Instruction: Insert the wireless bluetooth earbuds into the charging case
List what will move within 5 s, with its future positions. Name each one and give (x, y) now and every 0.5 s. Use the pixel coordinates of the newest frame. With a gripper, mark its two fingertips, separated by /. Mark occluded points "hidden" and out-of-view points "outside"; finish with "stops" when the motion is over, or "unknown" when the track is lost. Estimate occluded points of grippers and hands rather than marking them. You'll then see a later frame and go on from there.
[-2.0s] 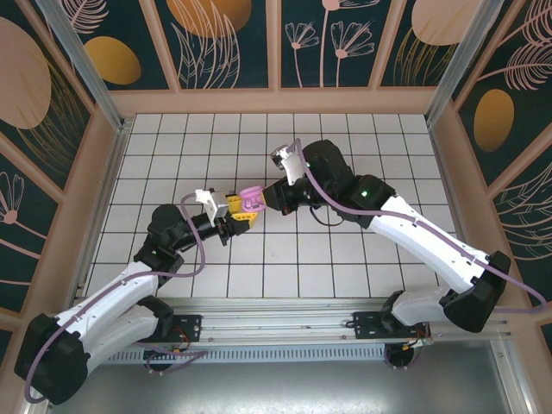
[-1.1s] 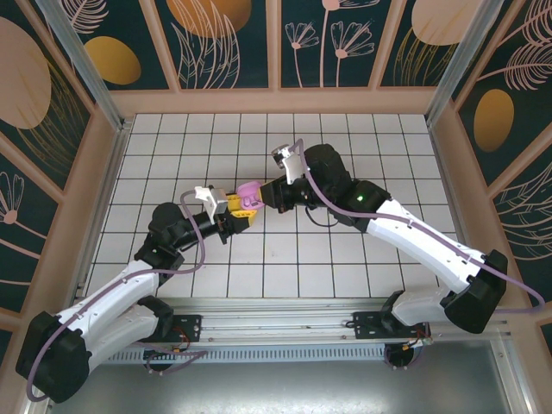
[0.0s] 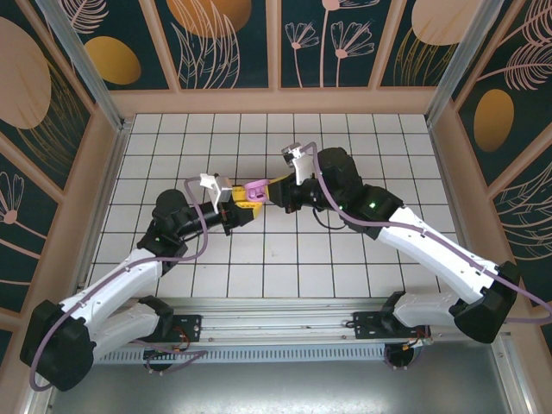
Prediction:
pink charging case: (257, 191) (260, 189) (262, 188) (265, 188) (267, 189) stops
pink earbud: (261, 194) (264, 192) (267, 191) (269, 192) (272, 194) (273, 197) (274, 198) (275, 198) (274, 198) (273, 198) hidden
robot's left gripper: (257, 194)/(261, 202) (259, 192)/(263, 199) (262, 190)/(266, 198) (264, 192)/(267, 199) (266, 196)/(269, 203) (268, 198)/(271, 206) stops
robot's right gripper: (265, 189)/(268, 188) (267, 184)/(270, 183) (271, 184)/(273, 183) (266, 184)/(268, 184) (267, 192)/(268, 192) (275, 188)/(277, 187) (276, 193)/(278, 193) (275, 195)/(278, 194) (275, 196)/(279, 194) (273, 194)/(279, 191) (273, 192)/(280, 189)

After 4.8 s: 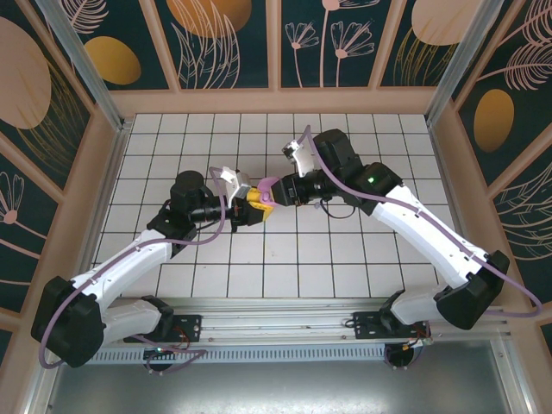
pink charging case: (270, 191) (270, 189) (270, 190) (269, 194) (270, 196) (268, 196) (266, 193) (266, 192) (258, 200) (224, 216) (219, 214)
robot's left gripper: (270, 199)/(272, 207) (270, 195)/(272, 204) (269, 196)/(271, 205) (267, 200)/(270, 208) (267, 199)/(269, 207) (266, 197)/(269, 205) (265, 194)/(268, 203) (244, 180)/(259, 202) (198, 179)/(227, 190) (189, 190)/(218, 198) (189, 192)/(218, 199)
robot's right gripper: (272, 193)/(280, 190) (278, 184)/(284, 181) (284, 173)/(290, 171) (266, 174)/(269, 173) (277, 186)/(280, 185) (278, 192)/(288, 193) (271, 190)/(274, 192) (275, 183)/(278, 185) (257, 199)/(261, 202) (219, 212)/(223, 214) (219, 210)/(225, 211)

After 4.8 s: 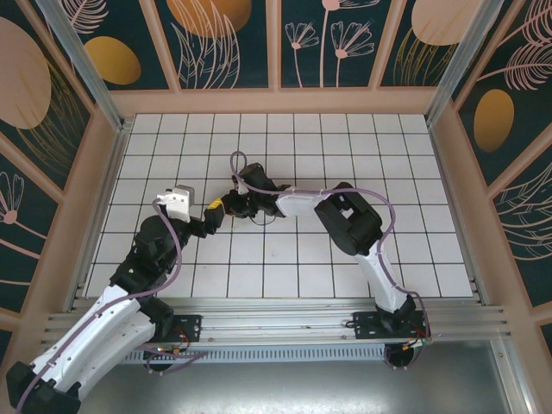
purple charging case: hidden hidden (272, 192) (272, 192) (272, 192) (272, 192) (272, 192) (271, 194) (270, 197) (260, 212) (261, 222)
robot's left gripper: (188, 192)/(218, 199) (188, 192)/(218, 199) (191, 193)/(220, 200) (225, 198)/(249, 213) (218, 196)/(241, 204) (221, 196)/(243, 202) (224, 194)/(246, 200) (224, 190)/(245, 198) (225, 184)/(243, 198) (235, 189)/(245, 215) (250, 207)/(255, 234)
robot's right gripper: (219, 210)/(224, 211) (219, 211)/(228, 212) (224, 196)/(234, 197) (271, 184)/(283, 180) (272, 200)/(282, 189) (270, 198)/(278, 185) (271, 203)/(277, 191) (272, 201)/(276, 193) (274, 205)/(278, 198) (265, 220)/(267, 211) (267, 232)/(269, 221)

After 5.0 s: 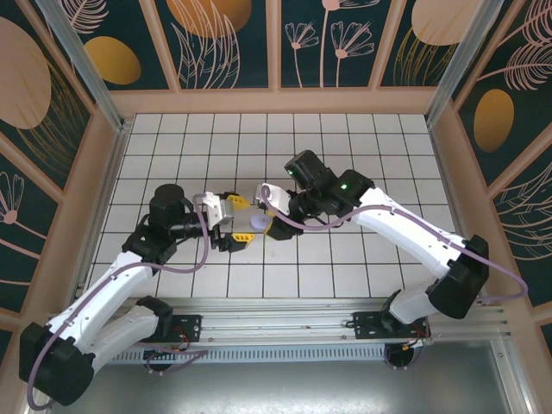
purple charging case: (261, 222) (263, 223) (264, 225) (263, 225) (263, 223) (264, 222) (264, 220) (264, 218) (264, 216) (262, 211) (258, 207)
robot's left gripper: (250, 206)/(255, 234) (256, 213)/(258, 237) (258, 215)/(260, 238) (259, 216)/(260, 236) (260, 222)/(261, 232) (259, 219)/(260, 228) (259, 218)/(260, 227) (259, 216)/(260, 225) (259, 219)/(260, 227) (256, 215)/(258, 223) (253, 210)/(255, 218)
robot's right gripper: (267, 232)/(268, 221) (269, 235)/(271, 223) (269, 237)/(271, 225) (269, 237)/(271, 225) (269, 236)/(271, 224) (273, 230)/(277, 212) (268, 228)/(273, 207) (267, 226)/(272, 208) (268, 209)/(274, 194) (269, 207)/(276, 192) (288, 164)/(302, 159)

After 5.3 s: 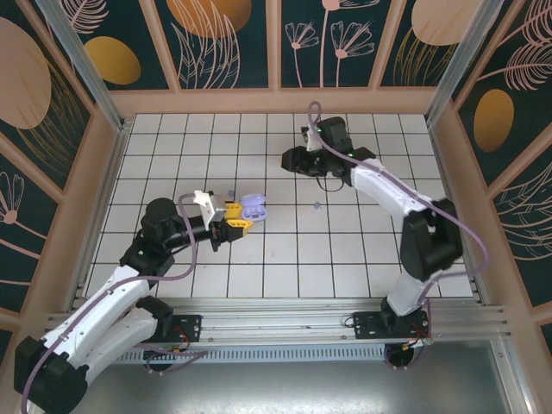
purple charging case: (254, 208) (250, 213) (247, 216) (246, 216) (246, 216) (246, 216) (245, 216) (247, 216) stops
purple earbud: (231, 193) (231, 193) (231, 193) (231, 193) hidden hidden (243, 197) (273, 210) (281, 216) stops
robot's left gripper: (248, 212)/(251, 220) (244, 218)/(247, 226) stops
robot's right gripper: (282, 163)/(290, 165) (231, 175)/(240, 177) (229, 182)/(236, 184) (229, 189)/(238, 190) (229, 191)/(237, 192) (232, 191)/(236, 191) (245, 192)/(249, 192) (277, 210)/(282, 209) (277, 209)/(287, 209) (281, 210)/(290, 211) (281, 216)/(289, 216)

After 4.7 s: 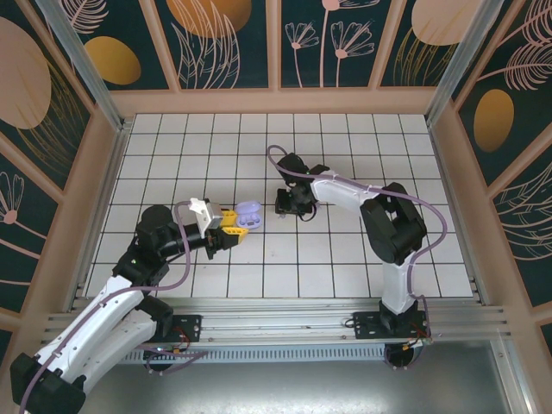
purple charging case: (249, 215) (250, 214) (250, 214) (251, 211) (255, 204) (261, 195) stops
purple earbud: (281, 216) (281, 215) (281, 215) (281, 215) hidden hidden hidden hidden hidden hidden (259, 198)
robot's left gripper: (243, 219)/(246, 227) (243, 219)/(246, 227) (243, 219)/(247, 227) (244, 217)/(247, 225) (248, 208)/(251, 215) (257, 199)/(261, 205) stops
robot's right gripper: (281, 211)/(290, 212) (280, 215)/(288, 215) (281, 214)/(285, 214) (284, 208)/(288, 208) (300, 184)/(304, 184) (298, 186)/(302, 186) (273, 188)/(277, 188) (262, 190)/(266, 190) (258, 192)/(267, 190) (257, 191)/(267, 189) (301, 163)/(311, 164)

